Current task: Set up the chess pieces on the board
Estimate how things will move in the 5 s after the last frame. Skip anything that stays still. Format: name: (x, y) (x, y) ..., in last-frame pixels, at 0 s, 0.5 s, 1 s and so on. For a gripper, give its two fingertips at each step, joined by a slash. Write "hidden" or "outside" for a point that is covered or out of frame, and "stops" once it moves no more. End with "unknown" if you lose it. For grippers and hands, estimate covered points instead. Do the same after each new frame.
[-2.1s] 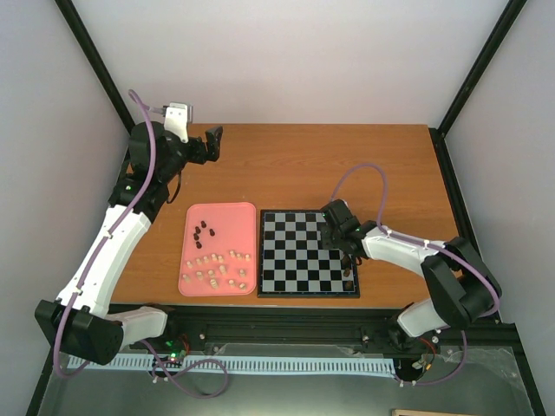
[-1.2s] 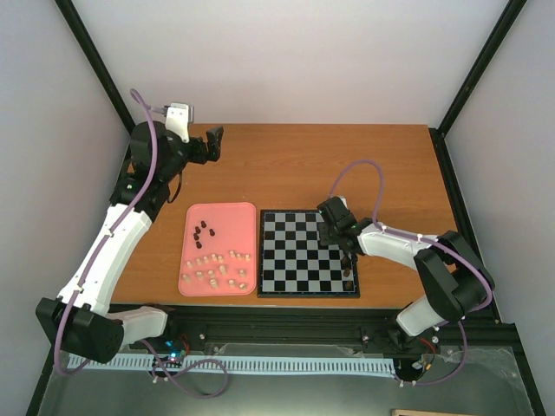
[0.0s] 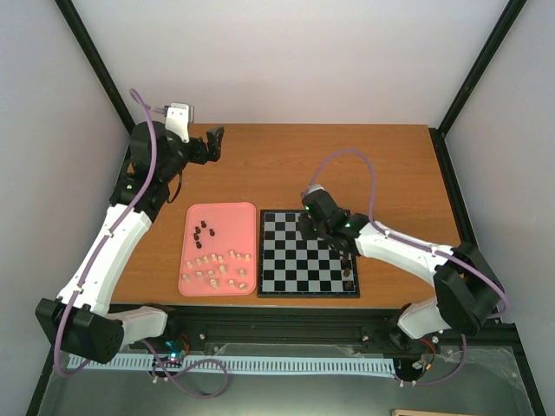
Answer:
robot's right gripper: (301, 219)/(312, 216) (227, 221)/(236, 214) (201, 231)/(208, 223) (207, 236)/(213, 229) (205, 232)/(211, 226) (208, 231)/(211, 228) (221, 228)/(223, 225) (282, 220)/(284, 218) (322, 231)/(324, 230) (327, 235)/(330, 235) (332, 240)/(335, 239)

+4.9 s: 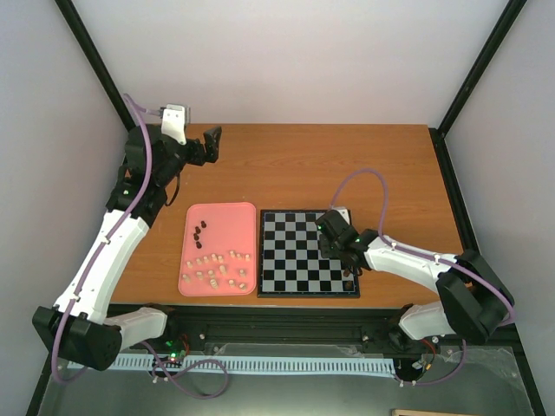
robot's right gripper: (331, 239)/(334, 239) (332, 239)/(335, 238) (332, 238)/(335, 238) (331, 238)/(336, 238) (331, 236)/(337, 235) (302, 222)/(311, 219) (218, 215)/(224, 210) (200, 222)/(205, 216) (195, 222)/(200, 216) (200, 223)/(203, 219) (210, 222)/(212, 219)

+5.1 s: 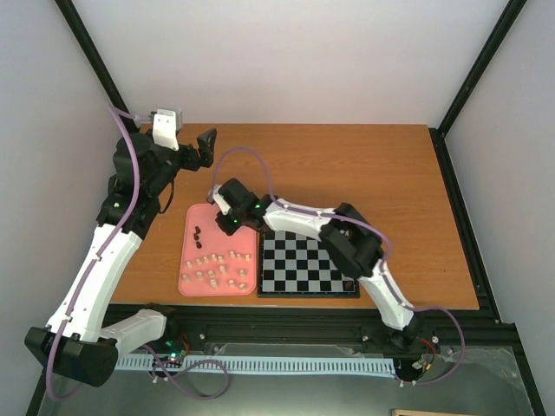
robot's left gripper: (178, 124)/(215, 130) (184, 126)/(219, 132) (188, 127)/(222, 133) (190, 127)/(224, 134) (190, 128)/(224, 134) (191, 128)/(224, 134) (191, 128)/(225, 134) (191, 128)/(225, 134) (191, 128)/(224, 134) (190, 127)/(224, 134) (184, 123)/(219, 131)
robot's right gripper: (218, 220)/(220, 218) (276, 221)/(279, 219) (320, 245)/(323, 244) (331, 254)/(334, 253) (334, 254)/(338, 254) (333, 252)/(337, 252) (333, 249)/(337, 249) (332, 249)/(338, 249) (321, 243)/(330, 242) (292, 228)/(303, 224) (221, 224)/(229, 217)

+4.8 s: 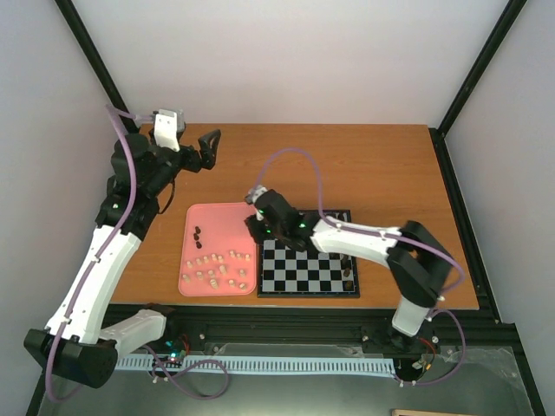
robot's right gripper: (246, 222)/(255, 217) (195, 226)/(202, 218) (191, 231)/(197, 223) (195, 227)/(199, 222) (203, 225)/(205, 223) (254, 213)/(257, 212) (310, 242)/(312, 241) (322, 252)/(325, 251) (329, 252)/(332, 251) (333, 251)/(335, 251) (326, 251)/(329, 251)

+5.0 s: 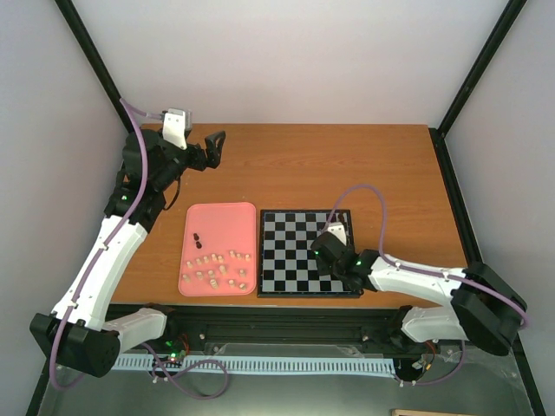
robot's right gripper: (326, 252)/(329, 252) (326, 248)/(329, 248) (330, 248)/(333, 247) (327, 249)/(330, 248) (331, 254)/(334, 254) (332, 256)/(335, 255) (334, 258)/(336, 258) (333, 259)/(336, 258) (333, 261)/(341, 260) (329, 255)/(337, 253) (327, 250)/(339, 247)

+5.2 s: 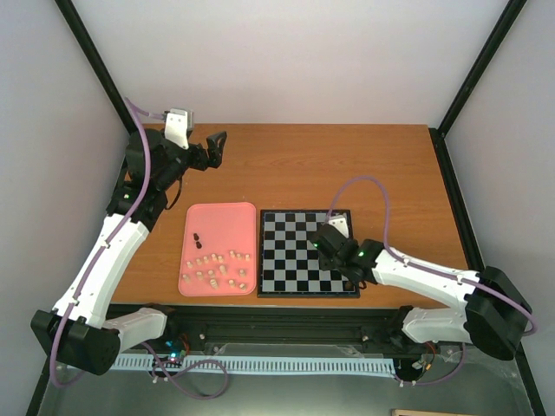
robot's left gripper: (192, 127)/(226, 134) (192, 127)/(226, 134) (192, 127)/(226, 134) (192, 127)/(226, 134) (192, 127)/(226, 134) (192, 127)/(226, 134) (191, 127)/(225, 134) (191, 127)/(225, 134) (191, 127)/(225, 134) (191, 127)/(225, 134) (171, 125)/(208, 132)
robot's right gripper: (326, 249)/(338, 246) (326, 251)/(339, 249) (327, 253)/(341, 250) (327, 252)/(340, 250) (326, 250)/(340, 248) (328, 247)/(342, 245) (328, 247)/(341, 245) (324, 248)/(338, 245) (324, 244)/(337, 242) (287, 226)/(298, 222) (205, 226)/(211, 219)

